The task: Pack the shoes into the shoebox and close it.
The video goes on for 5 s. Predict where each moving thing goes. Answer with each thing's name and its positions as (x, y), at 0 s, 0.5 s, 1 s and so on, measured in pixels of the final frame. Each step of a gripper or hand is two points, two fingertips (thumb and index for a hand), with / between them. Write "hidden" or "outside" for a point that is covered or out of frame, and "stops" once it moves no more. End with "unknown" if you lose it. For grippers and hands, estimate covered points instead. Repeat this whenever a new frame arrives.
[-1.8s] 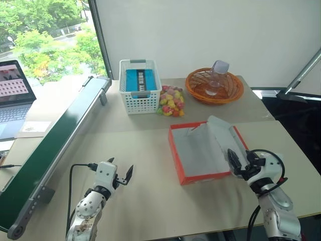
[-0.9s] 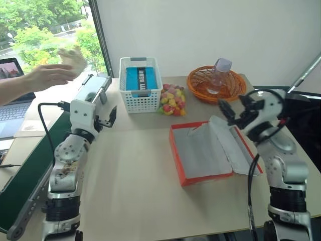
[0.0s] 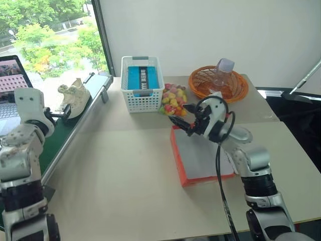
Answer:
cream floral shoe: (74, 99) (59, 118) (59, 122) (114, 60) (157, 79) (179, 90) (183, 93) (196, 109) (216, 134) (215, 148) (214, 149)
left gripper: (39, 103)/(70, 104) (42, 111)/(70, 115) (56, 113)/(67, 114) (113, 52)/(120, 50) (160, 70)/(167, 69) (184, 80)/(191, 81) (183, 86)/(194, 88) (176, 101)/(188, 106) (170, 122)/(177, 131) (161, 123)/(168, 133) (155, 133)/(162, 143)
right gripper: (169, 117)/(183, 105) (169, 115)/(184, 104) (171, 116)/(185, 104) (185, 72)/(188, 79) (186, 71)/(188, 77) (190, 70)/(191, 76) (193, 72)/(194, 77) (199, 91)/(201, 92) (207, 120)/(210, 117) (202, 134)/(205, 130) (200, 136)/(203, 133)

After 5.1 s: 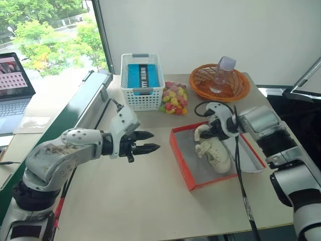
cream floral shoe: (214, 149) (213, 157) (211, 154) (210, 153) (212, 154) (211, 153) (211, 153) stops
cream floral shoe: hidden hidden hidden (53, 52) (80, 75) (71, 95) (62, 114) (72, 123) (86, 133) (99, 142) (99, 142)
left gripper: (154, 135)/(160, 146) (155, 136)/(161, 148) (152, 134)/(158, 145) (121, 127)/(135, 134) (85, 126)/(107, 130) (60, 126)/(84, 128) (35, 126)/(62, 127) (56, 118)/(78, 119) (79, 109)/(95, 111) (102, 100)/(112, 102) (87, 121)/(104, 122)
right gripper: (200, 136)/(202, 133) (196, 146)/(199, 141) (188, 120)/(200, 111) (173, 117)/(185, 104) (165, 118)/(178, 105) (161, 124)/(174, 112) (158, 130)/(170, 118) (158, 125)/(171, 114) (159, 118)/(172, 109) (159, 112)/(173, 103) (159, 113)/(173, 105)
human hand: outside outside outside (49, 57)/(62, 65) (73, 65)/(84, 74) outside outside outside outside outside outside

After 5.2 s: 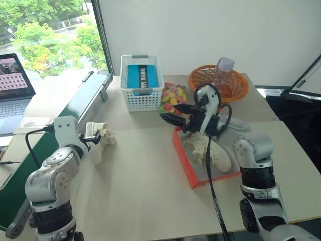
cream floral shoe: (209, 152) (209, 152) (209, 152) (209, 152) (208, 152) (210, 152) (212, 153) (213, 154) (214, 154) (217, 153) (220, 157)
cream floral shoe: (99, 142) (98, 139) (115, 91) (146, 54) (168, 72) (182, 91) (199, 103) (214, 131) (210, 149) (205, 156) (209, 165)
red shoebox with hinged lid: (212, 153) (212, 153) (212, 153) (212, 153) (212, 153) (213, 153) (215, 154) (216, 154) (216, 154) (216, 155) (218, 158)
left gripper: (80, 132)/(99, 132) (90, 149)/(101, 149) (112, 117)/(120, 115) (148, 88)/(154, 86) (169, 103)/(174, 102) (166, 116)/(173, 118) (144, 116)/(157, 123) (145, 126)/(156, 141) (148, 131)/(156, 149) stops
right gripper: (160, 114)/(173, 106) (160, 114)/(173, 106) (166, 90)/(175, 91) (178, 60)/(179, 73) (184, 59)/(182, 73) (187, 71)/(186, 80) (200, 85)/(201, 91) (205, 116)/(207, 117) (195, 136)/(198, 133) (192, 145)/(195, 141) (196, 155)/(199, 151)

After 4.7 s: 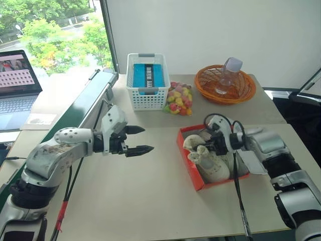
cream floral shoe: (218, 154) (221, 159) (220, 159) (218, 156) (217, 155) (214, 152) (212, 150) (211, 148) (211, 146) hidden hidden
cream floral shoe: (207, 160) (211, 169) (210, 166) (209, 165) (209, 164) (207, 163) (205, 162) (205, 161) (206, 159) hidden hidden
red shoebox with hinged lid: (217, 155) (219, 160) (218, 159) (217, 159) (216, 158) (214, 157) (212, 155) (215, 150) (218, 144) (211, 149) (209, 155)
left gripper: (145, 130)/(154, 148) (146, 130)/(155, 148) (149, 129)/(158, 148) (153, 132)/(161, 151) (157, 134)/(163, 154) (165, 134)/(169, 155) (174, 134)/(176, 156) (169, 130)/(172, 151) (166, 128)/(170, 149) (165, 126)/(169, 147) (162, 125)/(167, 145)
right gripper: (194, 149)/(197, 145) (198, 159)/(201, 156) (202, 167)/(205, 163) (196, 148)/(205, 142) (201, 141)/(215, 133) (230, 166)/(244, 164) (258, 191)/(273, 196) (252, 165)/(262, 167) (251, 141)/(256, 141) (233, 130)/(236, 130) (199, 142)/(202, 141)

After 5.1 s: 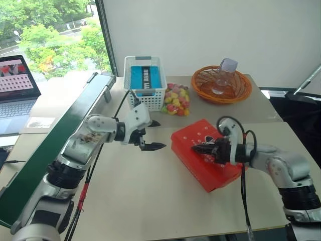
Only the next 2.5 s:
left gripper: (161, 125)/(167, 145) (160, 126)/(165, 146) (160, 128)/(167, 147) (158, 135)/(166, 153) (148, 140)/(161, 156) (139, 143)/(153, 156)
right gripper: (191, 148)/(194, 146) (190, 155)/(192, 153) (193, 155)/(196, 153) (219, 148)/(223, 146) (256, 153)/(267, 152) (268, 166)/(291, 167)

